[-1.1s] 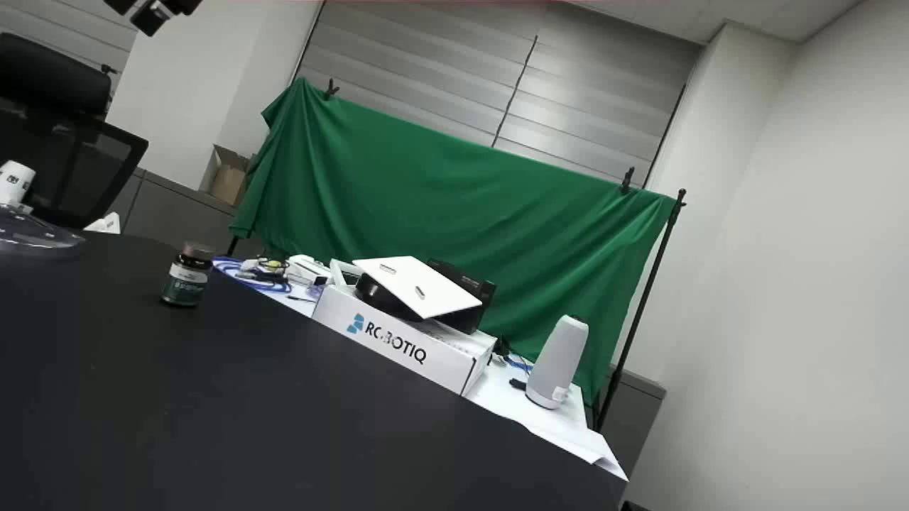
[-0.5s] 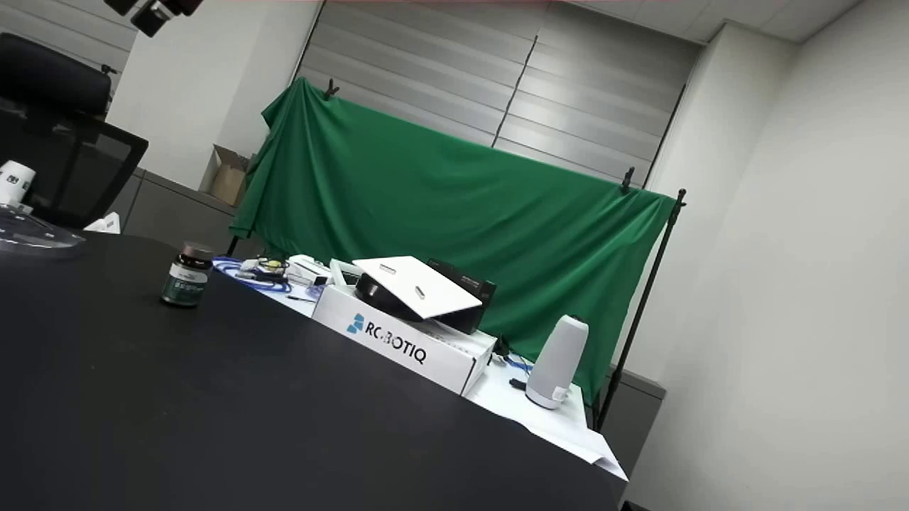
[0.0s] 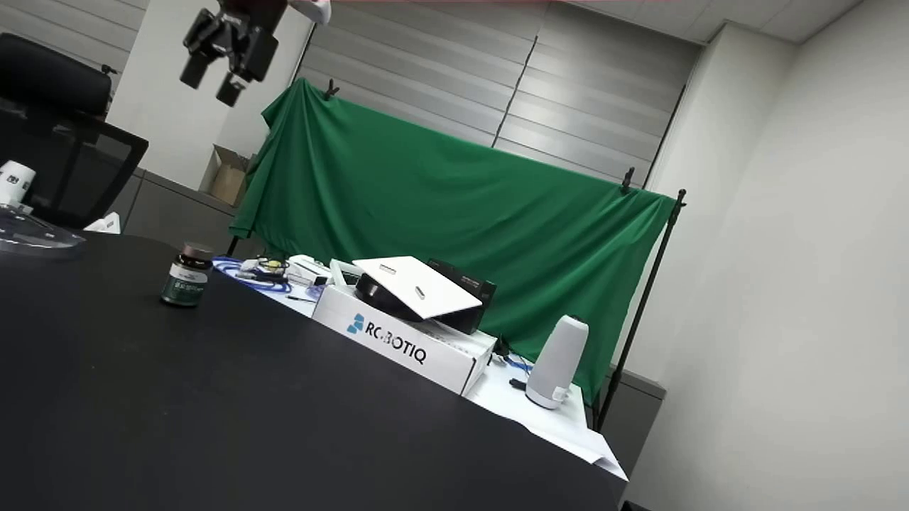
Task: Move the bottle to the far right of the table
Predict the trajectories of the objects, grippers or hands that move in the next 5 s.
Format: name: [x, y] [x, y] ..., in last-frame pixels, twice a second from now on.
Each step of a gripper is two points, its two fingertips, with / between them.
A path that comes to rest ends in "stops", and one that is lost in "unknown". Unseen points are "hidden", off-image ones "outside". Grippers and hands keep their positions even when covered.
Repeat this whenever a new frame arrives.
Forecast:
bottle with green label: [187, 275] [187, 275] [187, 275] [187, 275] [187, 275] [186, 275] [197, 261] [228, 229] [292, 205] [353, 218] [404, 259]
black robot gripper: [189, 82]/[224, 101] [253, 190]/[290, 205] [240, 226]/[272, 242] [209, 231]/[237, 249] [197, 240]/[224, 259] [190, 244]/[211, 261] [201, 232]/[217, 246] [231, 198]/[250, 211] [294, 168]/[316, 182] [354, 176]/[377, 192] [405, 209]/[431, 229]

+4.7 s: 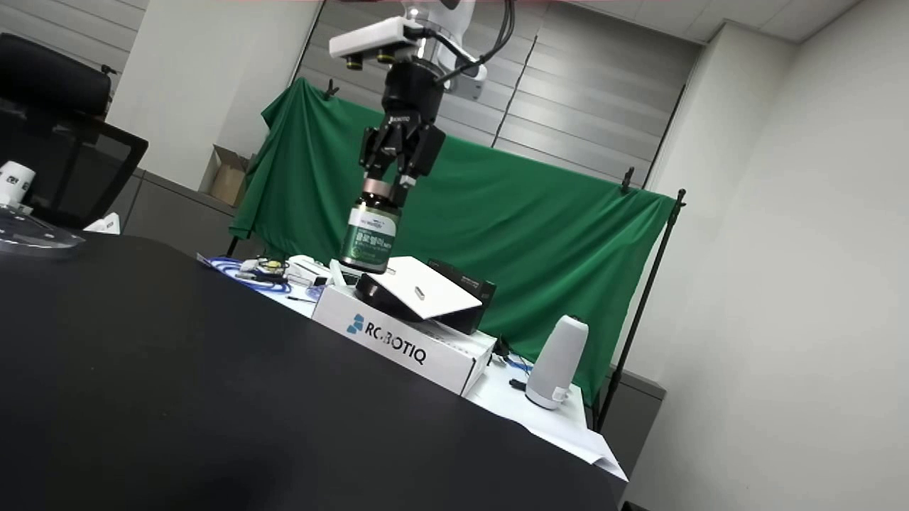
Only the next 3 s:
bottle with green label: [372, 227] [420, 275] [463, 319] [471, 338] [463, 375] [454, 476] hidden
black robot gripper: [372, 183]/[396, 200] [421, 223]/[448, 243] [465, 258]/[495, 281] [474, 273]/[505, 300] [468, 306]/[499, 337] [462, 403]/[487, 447] [442, 464]/[463, 510]

